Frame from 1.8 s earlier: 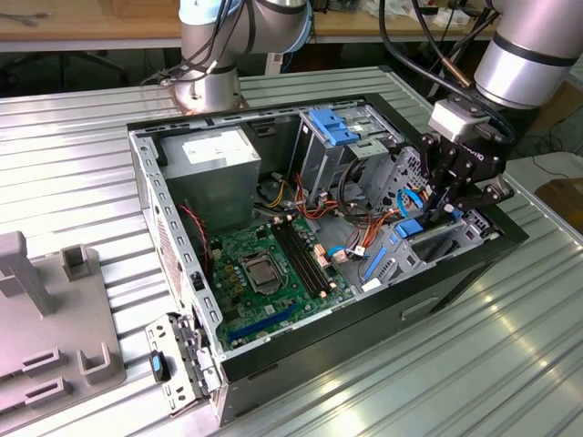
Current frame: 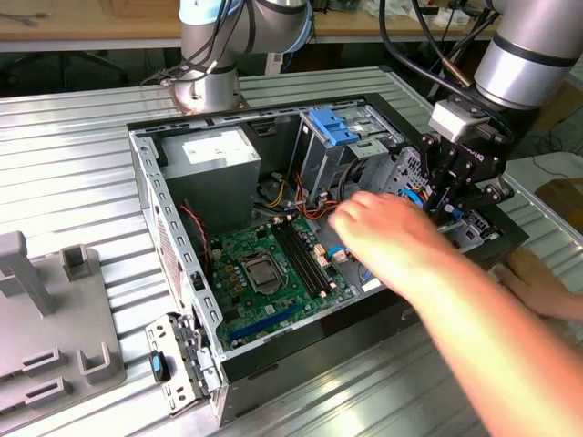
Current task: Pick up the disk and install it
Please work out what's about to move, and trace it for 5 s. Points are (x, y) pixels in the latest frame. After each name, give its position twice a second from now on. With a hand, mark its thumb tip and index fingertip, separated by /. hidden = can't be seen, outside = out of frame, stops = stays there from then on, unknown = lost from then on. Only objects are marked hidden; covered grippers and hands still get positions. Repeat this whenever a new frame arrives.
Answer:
hand on the left: (401, 208)/(381, 195) outside outside outside outside outside (314, 202)/(297, 191) outside outside outside outside
hand on the right: (496, 268)/(507, 250) outside outside outside outside outside outside outside (510, 258)/(519, 239) outside outside

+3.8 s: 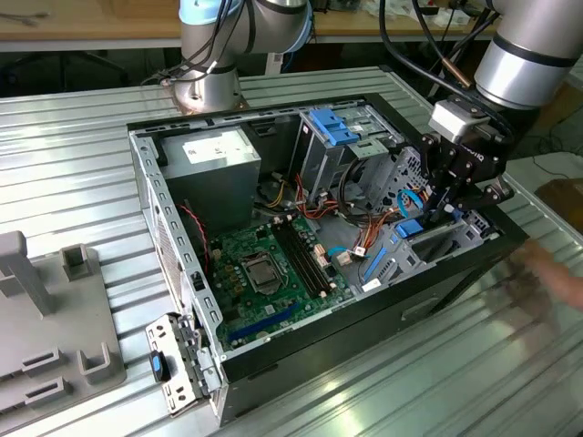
hand on the right: (510, 258)/(519, 239) outside outside outside outside (549, 111)/(558, 93) (514, 154)/(515, 137) (495, 179)/(492, 168) (506, 165)/(497, 175) (565, 150)/(575, 120) outside

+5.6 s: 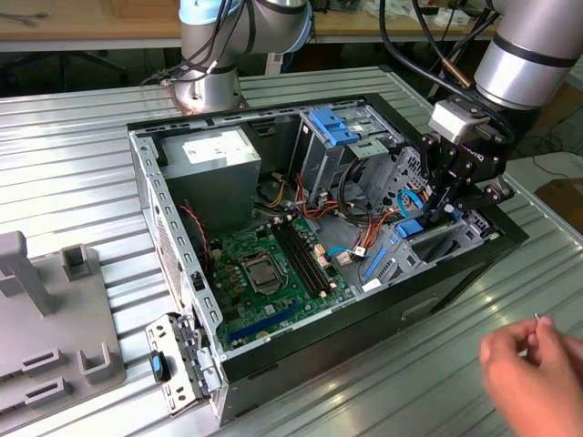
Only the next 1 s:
small metal screw: (539, 320) (549, 331) (557, 340)

